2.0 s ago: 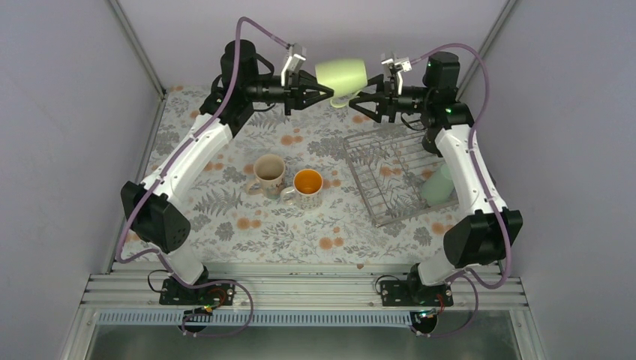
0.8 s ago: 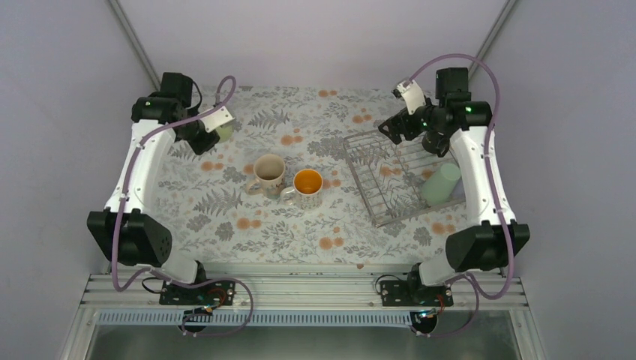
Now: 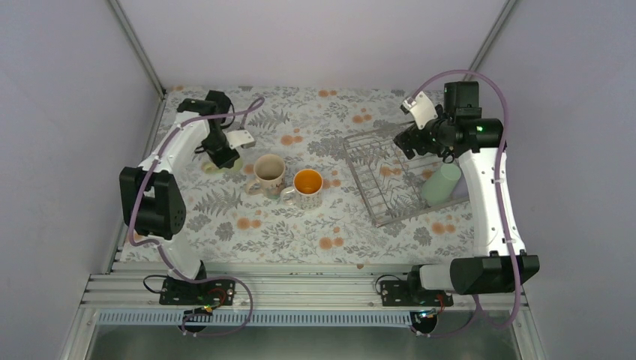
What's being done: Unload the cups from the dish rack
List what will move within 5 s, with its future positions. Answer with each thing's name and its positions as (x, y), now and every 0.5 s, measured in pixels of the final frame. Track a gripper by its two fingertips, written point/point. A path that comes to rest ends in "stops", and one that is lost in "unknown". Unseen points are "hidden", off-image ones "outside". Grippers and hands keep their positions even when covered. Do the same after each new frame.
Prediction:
light green mug: (226, 161) (229, 175) stops
black mug with lettering: (436, 140) hidden hidden hidden (436, 140) (436, 140) (436, 140) (436, 140) (436, 140) (436, 138) (432, 124)
robot's left gripper: (230, 165)/(231, 166) (231, 181)/(232, 183) (234, 180)/(235, 182) (234, 163)/(242, 175) (241, 105)/(257, 123) (235, 65)/(262, 83) (241, 81)/(266, 98) (240, 83)/(269, 102) (240, 84)/(269, 104) (245, 87)/(272, 108) (278, 86)/(296, 108)
robot's right gripper: (395, 141)/(422, 121) (398, 144)/(425, 124) (399, 148)/(426, 127) (399, 149)/(426, 129) (424, 144)/(454, 131) (433, 127)/(463, 119) (432, 124)/(460, 120) (433, 127)/(460, 124) (428, 134)/(454, 132) (429, 133)/(452, 131) (427, 116)/(451, 112)

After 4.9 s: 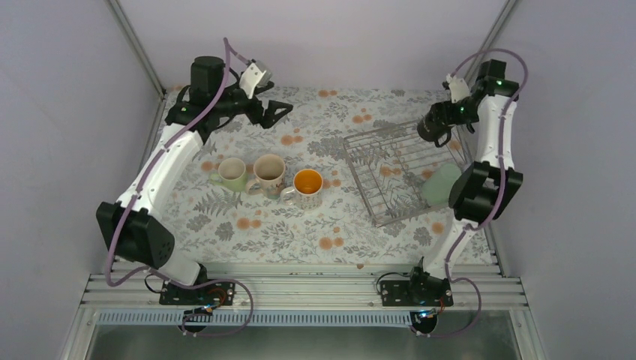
black mug with lettering: (435, 125) (408, 114) (389, 101) (381, 96) (376, 93) (371, 94) (371, 94) (369, 96) (363, 98) (330, 79) (279, 79)
robot's left gripper: (273, 85)/(292, 108) (320, 101)/(327, 119) (350, 103)/(353, 119) (359, 100)/(357, 113) (366, 100)/(358, 113) (364, 102)/(361, 108) (362, 103)/(362, 104) (362, 101)/(362, 103) (350, 105)/(350, 108) (316, 80)/(317, 82) (268, 83)/(269, 85)
robot's right gripper: (427, 121)/(451, 117) (400, 109)/(420, 99) (387, 101)/(402, 92) (382, 95)/(394, 88) (379, 92)/(387, 84) (377, 95)/(379, 88) (378, 97)/(377, 88) (377, 97)/(380, 85) (372, 105)/(376, 88) (389, 106)/(399, 95) (402, 119)/(426, 108)

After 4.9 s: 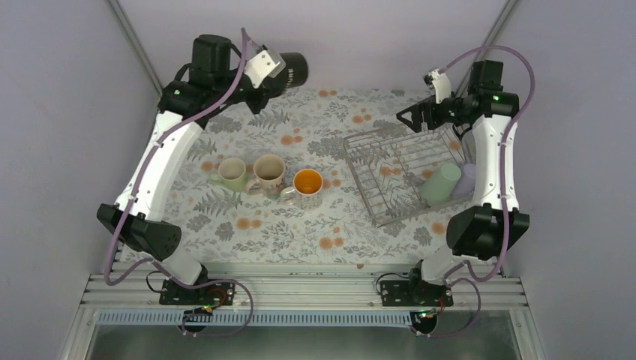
black mug with lettering: (286, 73) (228, 125) (192, 159) (192, 165) (193, 171) stops
robot's left gripper: (282, 83)/(283, 85) (203, 119)/(204, 121) (193, 162)/(195, 164) (196, 171)/(197, 173) (196, 177)/(197, 179) (197, 178)/(198, 180) (194, 171)/(197, 177) (187, 123)/(197, 142) (239, 110)/(250, 136) (272, 104)/(285, 134) (274, 102)/(288, 132)
robot's right gripper: (398, 116)/(420, 105) (419, 132)/(449, 117) (420, 144)/(450, 129) (423, 148)/(453, 132) (423, 148)/(453, 132) (425, 148)/(455, 132) (425, 148)/(455, 132) (443, 148)/(476, 135) (463, 166)/(496, 156) (445, 178)/(474, 168) (435, 183)/(461, 173)

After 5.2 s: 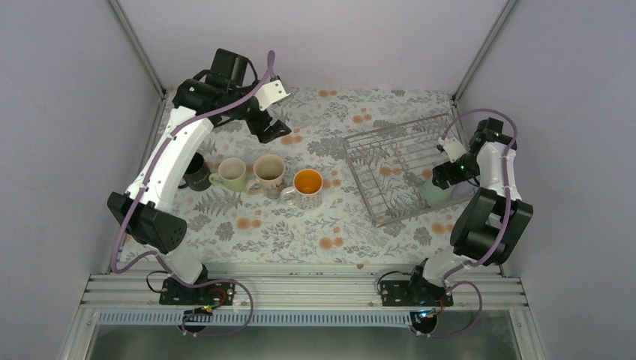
mint green tumbler: (440, 185) (440, 171) (411, 113) (366, 99) (355, 95) (354, 96) (354, 97) (352, 93) (351, 88) (336, 76) (298, 62)
robot's left gripper: (276, 102)/(290, 132) (287, 103)/(300, 131) (309, 102)/(313, 128) (317, 96)/(317, 122) (331, 104)/(326, 126) (329, 105)/(325, 128) (320, 100)/(317, 129) (325, 92)/(322, 117) (330, 98)/(330, 102) (329, 99)/(329, 100) (291, 80)/(291, 82)
robot's right gripper: (434, 183)/(457, 173) (438, 168)/(454, 162) (414, 106)/(431, 92) (371, 103)/(376, 90) (363, 97)/(365, 84) (364, 100)/(364, 85) (364, 101)/(365, 87) (361, 98)/(362, 85) (361, 92)/(361, 79) (360, 96)/(361, 76) (371, 101)/(394, 84)

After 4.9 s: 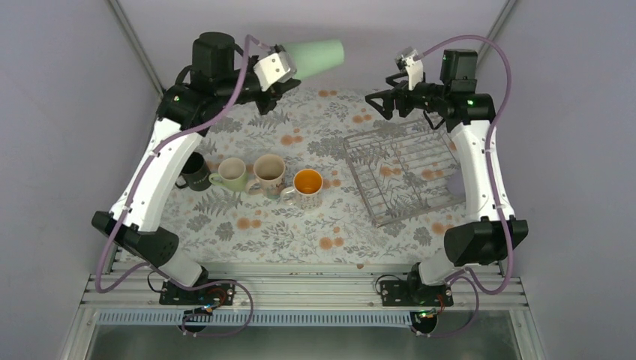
mint green tumbler: (312, 59) (221, 87) (225, 127) (229, 141) stops
lavender cup: (464, 180) (464, 180) (464, 180) (464, 180) (464, 180) (464, 180) (464, 180) (464, 180) (462, 177) (445, 142) (400, 89)
robot's left gripper: (298, 80)/(298, 82) (225, 104)/(226, 105) (216, 133)/(216, 134) (226, 149)/(226, 150) (227, 129)/(226, 140) (252, 53)/(267, 80) (264, 64)/(291, 92) (270, 70)/(295, 99) (272, 77)/(295, 106) (281, 80)/(298, 107) (290, 81)/(293, 102)
robot's right gripper: (367, 98)/(388, 81) (397, 131)/(424, 114) (401, 146)/(427, 128) (405, 153)/(431, 133) (408, 157)/(434, 138) (439, 154)/(470, 142) (459, 170)/(492, 161) (458, 181)/(489, 176) (459, 176)/(472, 175) (455, 127)/(474, 122) (407, 94)/(416, 82)

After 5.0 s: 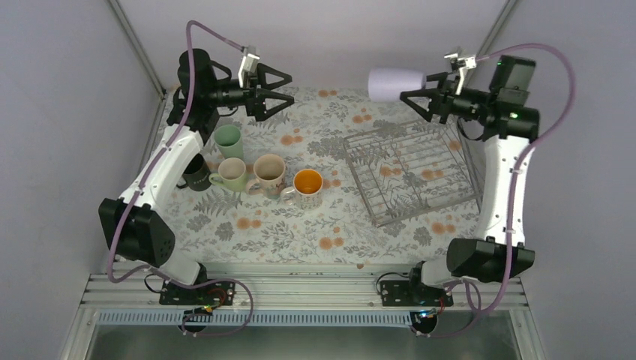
lavender cup: (396, 85) (372, 76) (357, 68) (344, 62) (338, 58) hidden hidden hidden (271, 136) stops
robot's left gripper: (291, 79)/(293, 101) (319, 71)/(316, 95) (334, 65)/(330, 89) (342, 70)/(340, 82) (336, 73)/(336, 75) (287, 58)/(288, 60) (265, 118)/(265, 120) (268, 138)/(268, 139) (272, 143)/(271, 145) (275, 136)/(274, 149) (254, 61)/(270, 95)
robot's right gripper: (402, 95)/(409, 84) (384, 79)/(386, 67) (365, 74)/(365, 66) (352, 71)/(353, 64) (359, 71)/(366, 58) (399, 107)/(426, 95) (414, 113)/(444, 97) (410, 125)/(439, 109) (409, 125)/(438, 109) (408, 128)/(436, 112) (420, 119)/(454, 106)

